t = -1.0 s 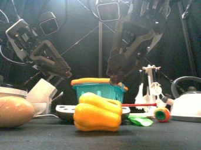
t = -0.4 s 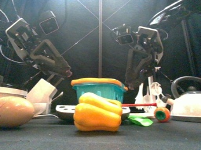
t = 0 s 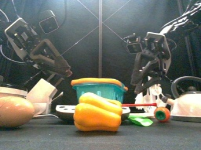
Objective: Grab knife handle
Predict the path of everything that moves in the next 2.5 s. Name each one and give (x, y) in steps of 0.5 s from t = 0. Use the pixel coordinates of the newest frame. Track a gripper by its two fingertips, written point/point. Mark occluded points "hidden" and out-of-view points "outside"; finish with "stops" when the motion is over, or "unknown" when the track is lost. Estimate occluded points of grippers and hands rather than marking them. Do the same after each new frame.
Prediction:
red plastic knife: (125, 105) (125, 105) (125, 105) (125, 105) (125, 102) (124, 99)
right gripper: (133, 84)/(136, 92) (134, 90)/(138, 99) (136, 102)/(139, 110) (136, 105)/(140, 113) (138, 110)/(141, 114) (138, 111)/(140, 112)

